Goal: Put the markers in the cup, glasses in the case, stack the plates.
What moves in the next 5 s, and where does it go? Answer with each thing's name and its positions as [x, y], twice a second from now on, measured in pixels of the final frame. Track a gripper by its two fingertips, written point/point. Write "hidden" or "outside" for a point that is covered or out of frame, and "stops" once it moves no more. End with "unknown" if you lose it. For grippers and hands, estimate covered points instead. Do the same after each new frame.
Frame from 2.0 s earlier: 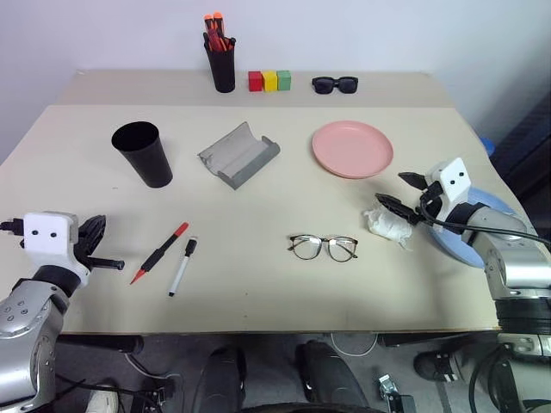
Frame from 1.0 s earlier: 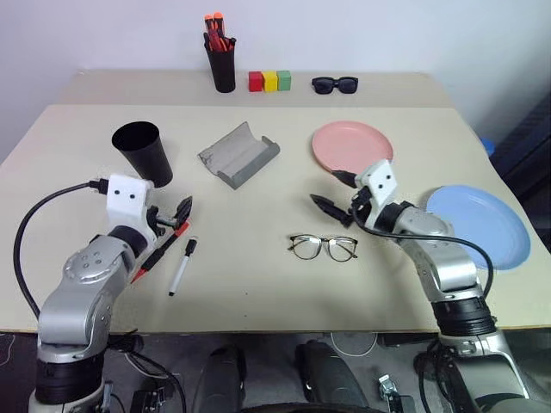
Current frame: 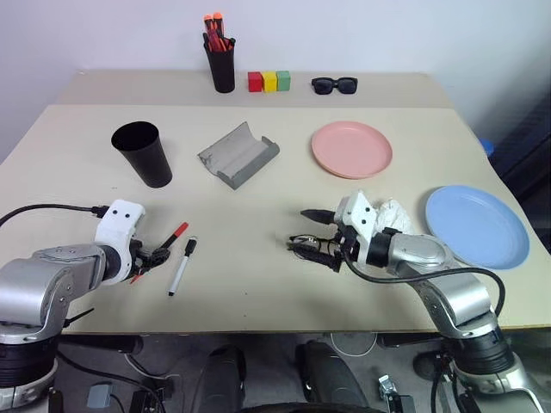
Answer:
red and black marker: [159, 253] [148, 244] [96, 93] [116, 85] [120, 95] [149, 143] [155, 153] [155, 153] hidden [155, 153] [155, 153]
white marker with black cap: [182, 267] [182, 267] [182, 267] [182, 267] [182, 267] [182, 267] [182, 267] [181, 263] [171, 163] [135, 98] [134, 97]
left gripper: [164, 250]/[170, 253] [150, 241]/[154, 244] [93, 100]/[102, 99] [114, 82]/[120, 81] [119, 89]/[124, 88] [104, 78]/[135, 80] [154, 180]/[194, 189] [180, 238]/[192, 243] [170, 147]/[177, 148] [129, 82]/[135, 81] [124, 76]/[132, 75]
right gripper: [287, 246]/[300, 213] [278, 250]/[289, 216] [248, 185]/[273, 157] [233, 182]/[258, 156] [233, 182]/[259, 157] [235, 188]/[258, 161] [279, 222]/[293, 190] [287, 228]/[299, 196] [266, 210]/[283, 179] [231, 188]/[254, 160] [224, 186]/[248, 157]

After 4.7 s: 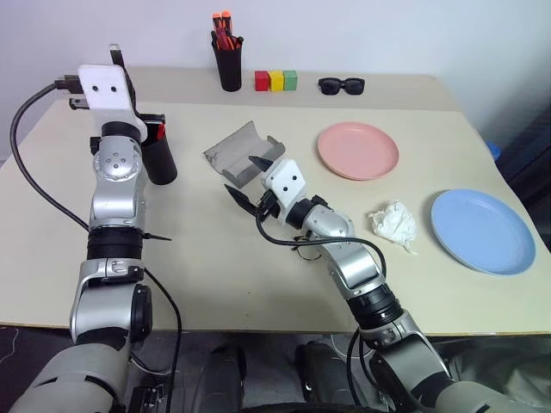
white marker with black cap: [127, 89] [139, 102] [148, 112] hidden [150, 154] stops
gray glasses case: [240, 156] [240, 156] [240, 156] [240, 156] [242, 155] [248, 160] [252, 181] [250, 209] stops
left gripper: [121, 72]/[127, 71] [127, 78]/[136, 78] [129, 80]/[143, 80] [144, 89]/[171, 90] [231, 153]/[257, 160] [250, 176]/[265, 181] [249, 199]/[255, 203] [241, 223]/[245, 236] [248, 208]/[252, 235] [250, 221]/[259, 248] [245, 233]/[257, 259]
right gripper: [224, 184]/[249, 156] [223, 187]/[247, 159] [224, 190]/[247, 161] [240, 190]/[263, 162] [289, 196]/[312, 168] [307, 214]/[328, 185] [312, 216]/[331, 187] [313, 221]/[331, 191] [322, 237]/[334, 205] [326, 239]/[333, 219] [323, 237]/[330, 219]

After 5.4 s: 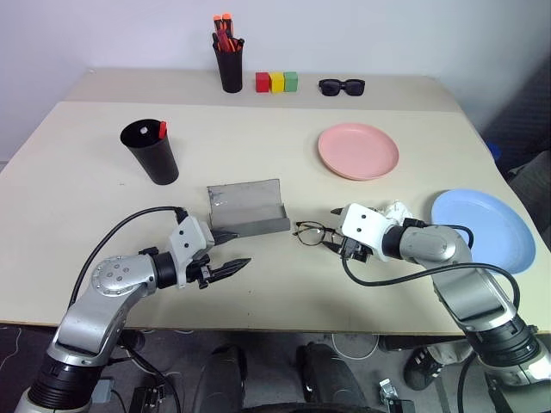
gray glasses case: [248, 209] [248, 209] [248, 209] [248, 209] [248, 209] [248, 209] [248, 209] [248, 211] [249, 219] [251, 233] [251, 236]
clear-lens eyeglasses: [327, 237] [327, 236] [316, 225] [275, 190] [262, 202] [249, 214] [246, 217] [247, 219] [250, 222] hidden hidden
left gripper: [239, 234]/[251, 259] [240, 237]/[253, 261] [231, 240]/[245, 263] [192, 235]/[210, 252] [186, 232]/[204, 247] [180, 229]/[197, 243] [209, 174]/[212, 177] [226, 167]/[229, 171] [234, 188]/[237, 192] [238, 215]/[242, 218] [249, 212]/[252, 215]
right gripper: [320, 242]/[330, 212] [322, 239]/[330, 218] [314, 219]/[316, 216] [274, 184]/[277, 178] [259, 198]/[264, 176] [243, 212]/[251, 174] [273, 218]/[290, 182] [306, 233]/[324, 198] [308, 237]/[329, 207] [314, 222]/[334, 198] [343, 174]/[354, 163]

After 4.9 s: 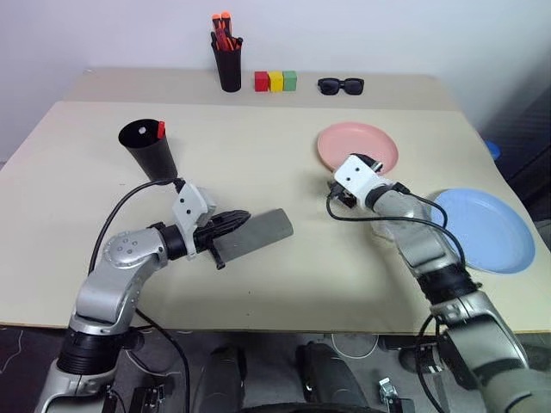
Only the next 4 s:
pink plate: [355, 150] [392, 142] [430, 134] [475, 171] [479, 202] [483, 227] stops
left gripper: [248, 213]/[251, 215] [253, 211]/[256, 213] [258, 209]/[262, 211] [264, 211]/[267, 214] [269, 216]/[271, 219] [272, 220]/[275, 223] [226, 215]/[229, 218] [180, 210]/[184, 212] [142, 207]/[146, 209]
right gripper: [336, 175]/[348, 163] [370, 173]/[378, 163] [404, 172]/[407, 164] [428, 200]/[432, 193] [402, 215]/[408, 207] [384, 224]/[389, 218] [376, 215]/[387, 203] [367, 206]/[385, 189] [358, 201]/[380, 180]

